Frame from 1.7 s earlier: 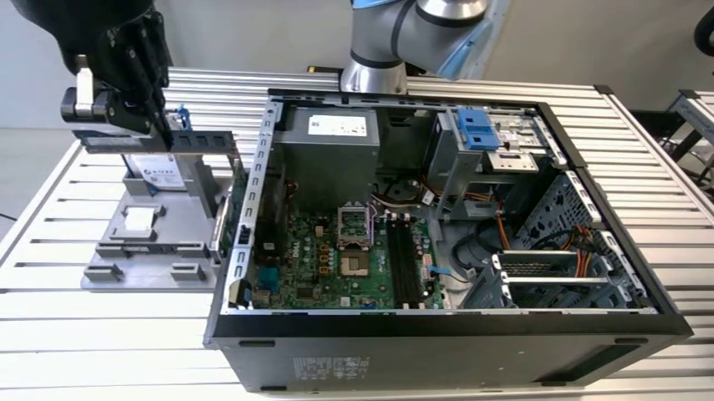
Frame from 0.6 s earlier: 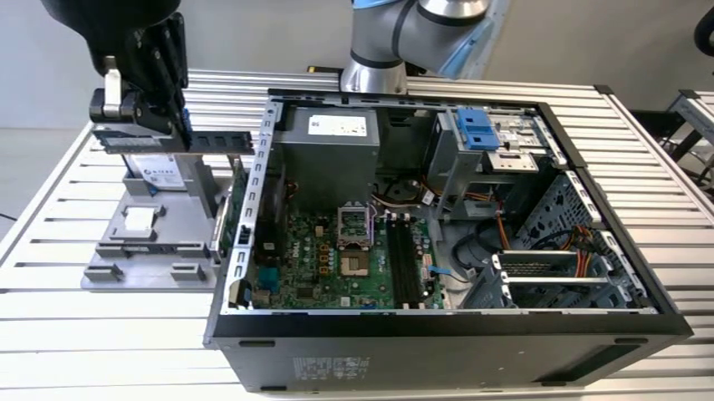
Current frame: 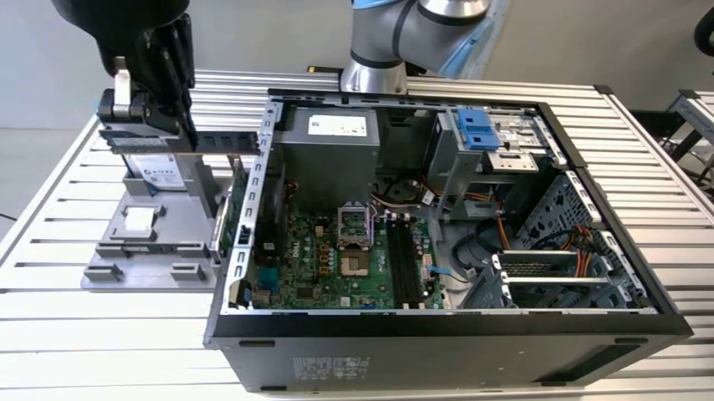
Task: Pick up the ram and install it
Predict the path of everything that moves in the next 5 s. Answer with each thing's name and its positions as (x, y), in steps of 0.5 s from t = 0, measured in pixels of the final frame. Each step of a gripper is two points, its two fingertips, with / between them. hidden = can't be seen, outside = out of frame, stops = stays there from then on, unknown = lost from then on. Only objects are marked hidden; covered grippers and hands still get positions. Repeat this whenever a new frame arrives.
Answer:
RAM stick: (182, 143) (187, 143) (191, 143) (195, 143) (204, 143) (213, 143) (224, 143) (232, 144) (238, 144) (249, 145) (254, 145)
gripper: (187, 146)/(187, 146) (191, 146)/(191, 146) (197, 146)/(197, 146) (202, 146)/(202, 146) (208, 147)/(208, 147) (219, 147)/(219, 147) (230, 147)/(230, 147) (238, 147)/(238, 147) (241, 147)/(241, 147) (252, 147)/(252, 147) (260, 148)/(260, 148)

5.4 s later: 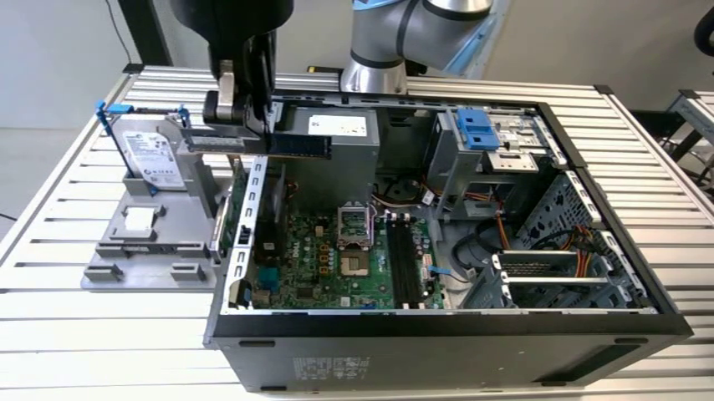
RAM stick: (258, 146) (262, 149) (267, 151) (273, 156) (280, 161) (287, 166) (293, 170) (298, 172) (304, 174) (311, 175) (321, 175)
gripper: (261, 148)/(261, 148) (262, 150)/(262, 150) (268, 156)/(268, 156) (276, 161)/(276, 161) (283, 166)/(283, 166) (290, 169)/(290, 169) (296, 173)/(296, 173) (299, 175)/(299, 175) (304, 177)/(304, 177) (313, 178)/(313, 178) (323, 179)/(323, 179)

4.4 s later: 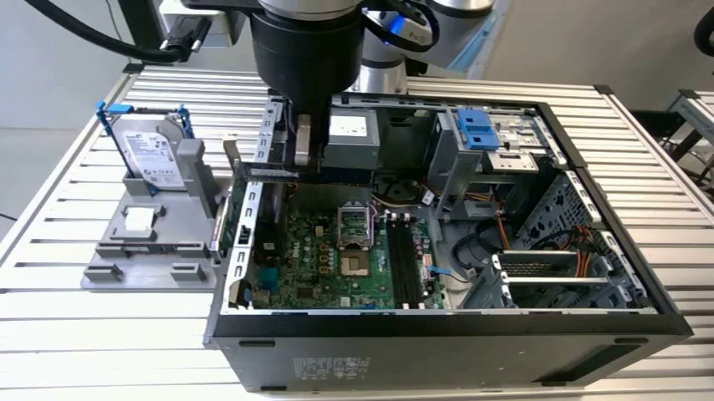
RAM stick: (309, 175) (319, 175) (329, 176) (338, 176) (346, 176) (353, 176) (360, 177) (367, 178) (376, 178) (384, 179) (393, 180)
gripper: (312, 178)/(312, 178) (321, 178)/(321, 178) (331, 179)/(331, 179) (341, 180)/(341, 180) (349, 180)/(349, 180) (355, 180)/(355, 180) (361, 181)/(361, 181) (368, 181)/(368, 181) (375, 182)/(375, 182) (381, 182)/(381, 182) (391, 183)/(391, 183)

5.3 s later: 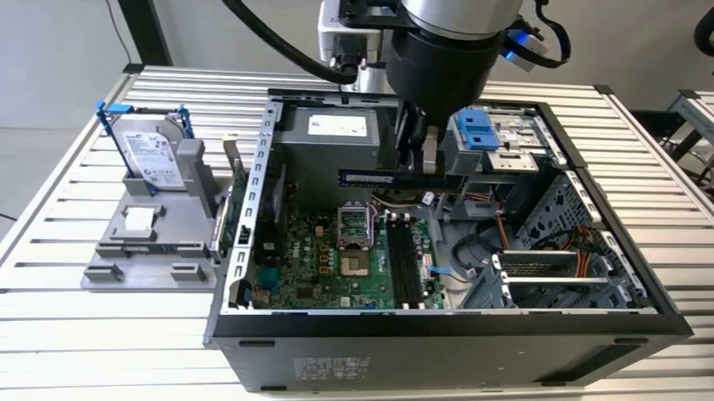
RAM stick: (402, 180) (416, 180) (429, 181) (442, 182) (450, 182) (458, 182) (466, 182) (474, 183) stops
gripper: (399, 183)/(399, 183) (414, 184)/(414, 184) (428, 184)/(428, 184) (440, 185)/(440, 185) (452, 185)/(452, 185) (460, 185)/(460, 185) (467, 186)/(467, 186) stops

